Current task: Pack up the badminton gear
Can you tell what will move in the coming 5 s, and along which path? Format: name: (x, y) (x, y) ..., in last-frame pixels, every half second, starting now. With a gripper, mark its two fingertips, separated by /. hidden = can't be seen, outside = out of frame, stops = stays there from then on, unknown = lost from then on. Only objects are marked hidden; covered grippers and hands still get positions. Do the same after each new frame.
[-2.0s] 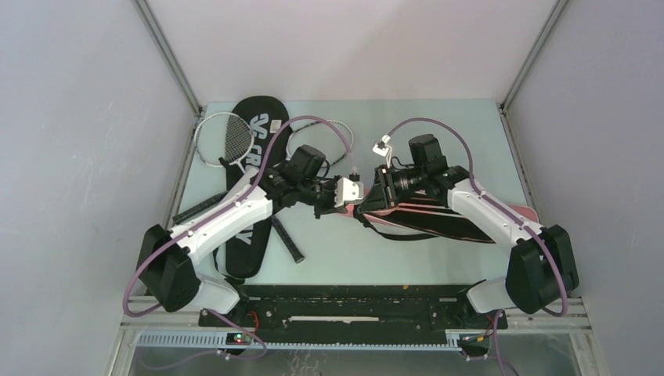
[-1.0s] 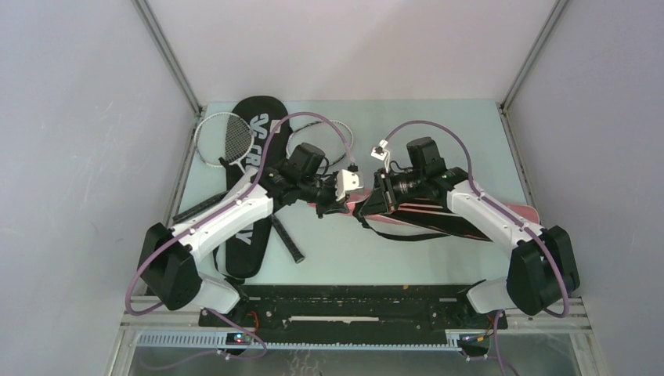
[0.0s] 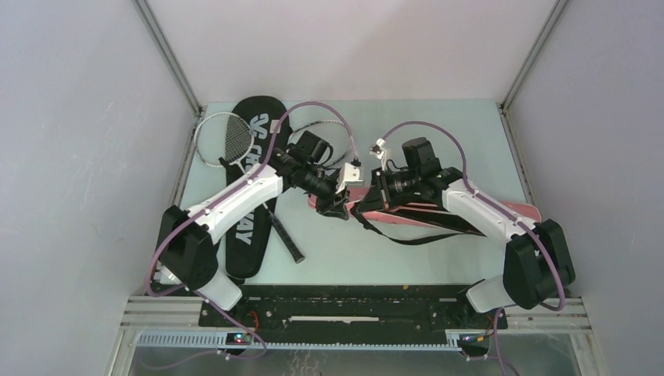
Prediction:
robot's left gripper: (350, 209)/(349, 219) (353, 205)/(354, 215) (356, 203)/(356, 203) (355, 209)/(355, 209) (356, 212)/(356, 212) (355, 209)/(355, 209) (355, 210)/(355, 210) (357, 207)/(357, 207) (361, 203)/(361, 203) (360, 196)/(360, 196) (362, 194)/(362, 194)
robot's right gripper: (358, 209)/(358, 209) (357, 208)/(357, 208) (358, 204)/(358, 204) (370, 195)/(373, 194) (365, 202)/(366, 201) (365, 207)/(366, 205) (363, 212)/(365, 209) (373, 211)/(375, 207) (376, 215)/(380, 205) (383, 207)/(388, 196) (374, 214)/(377, 208)

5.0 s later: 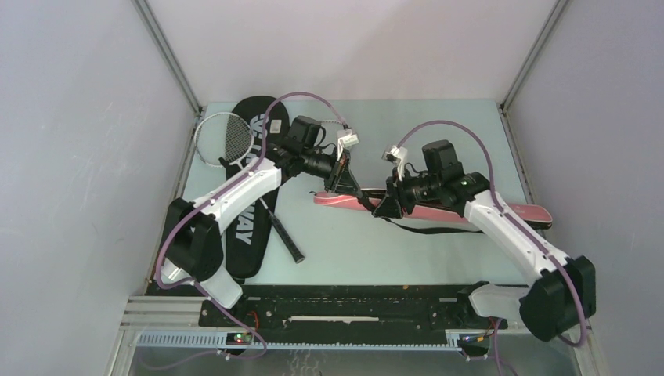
robot's left gripper: (362, 194)/(362, 194) (362, 194)/(362, 194) (361, 197)/(361, 197) (361, 200)/(361, 200) (362, 201)/(362, 201) (365, 198)/(365, 198) (362, 203)/(362, 203) (356, 206)/(356, 206) (360, 204)/(360, 204) stops
robot's right gripper: (373, 214)/(376, 209) (372, 206)/(375, 203) (369, 205)/(371, 203) (366, 202)/(368, 202) (362, 204)/(364, 204) (364, 204)/(364, 203) (370, 205)/(370, 205) (387, 202)/(387, 202) (370, 207)/(372, 205) (363, 211)/(366, 206) (361, 207)/(364, 204)

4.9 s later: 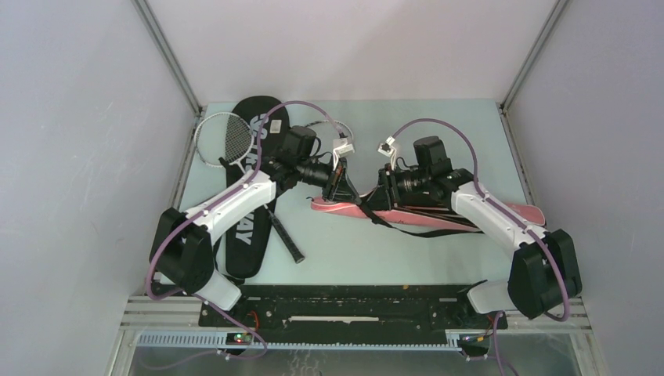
robot's right gripper: (361, 209)/(365, 205) (362, 205)/(363, 204) (373, 204)/(373, 203) (378, 204)/(378, 204) (371, 207)/(374, 203) (362, 205)/(365, 202) (360, 205)/(362, 203) (358, 206)/(359, 205) (359, 203)/(359, 203) (369, 200)/(369, 200) (372, 205)/(374, 204)

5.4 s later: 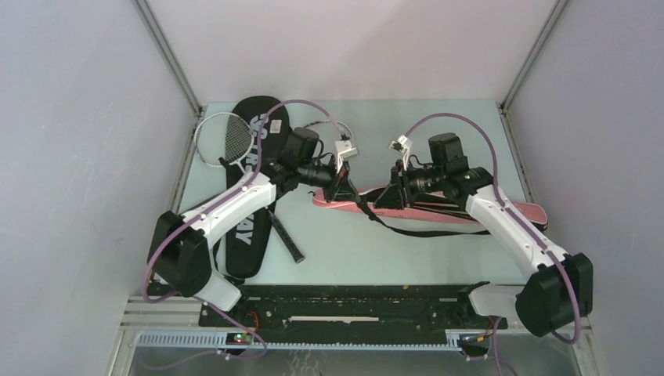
robot's right gripper: (373, 205)/(375, 202) (373, 213)/(375, 210) (370, 211)/(372, 209) (368, 207)/(369, 206) (367, 207)/(368, 206) (363, 207)/(365, 206) (361, 205)/(363, 205) (360, 203)/(363, 202) (364, 200)/(364, 200) (376, 196)/(376, 196) (373, 205)/(376, 201)

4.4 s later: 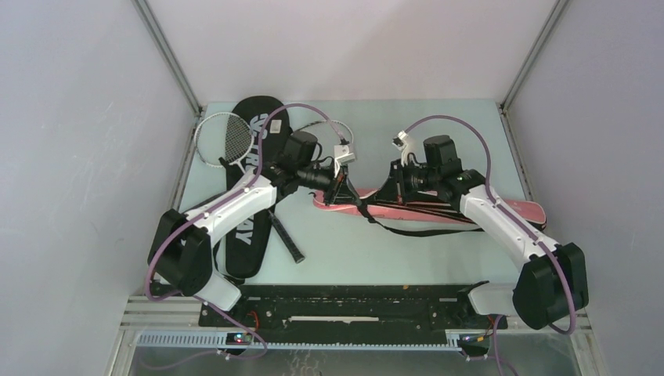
robot's left gripper: (362, 203)/(362, 203) (362, 207)/(362, 207) (364, 207)/(364, 207) (366, 204)/(366, 204) (366, 203)/(366, 203) (366, 202)/(366, 202) (361, 211)/(361, 211) (363, 209)/(363, 209) (364, 208)/(364, 208) (358, 171)/(364, 188) (354, 162)/(369, 180)
robot's right gripper: (376, 196)/(376, 196) (374, 203)/(376, 201) (373, 213)/(375, 208) (370, 213)/(374, 208) (367, 211)/(370, 207) (365, 211)/(369, 206) (383, 215)/(387, 206) (393, 224)/(400, 205) (395, 217)/(396, 214) (388, 209)/(388, 209) (384, 196)/(384, 196)

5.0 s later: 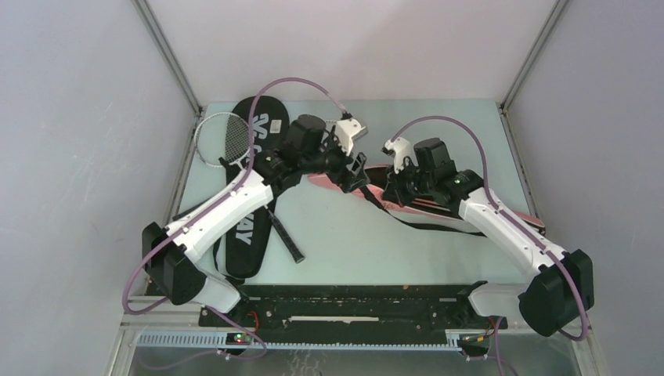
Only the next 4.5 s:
robot's left gripper: (354, 162)/(369, 180) (356, 161)/(377, 179) (354, 162)/(366, 173) (351, 163)/(356, 169) (339, 159)/(349, 176) (335, 149)/(347, 173) (336, 151)/(343, 182) (338, 152)/(342, 182) (341, 181)/(341, 182) (342, 191)/(342, 191)
robot's right gripper: (384, 196)/(384, 196) (383, 191)/(383, 191) (384, 190)/(384, 190) (385, 190)/(385, 190) (384, 190)/(384, 190) (383, 192)/(383, 192) (383, 196)/(383, 196) (382, 197)/(382, 197) (383, 197)/(383, 197) (370, 194)/(374, 189)

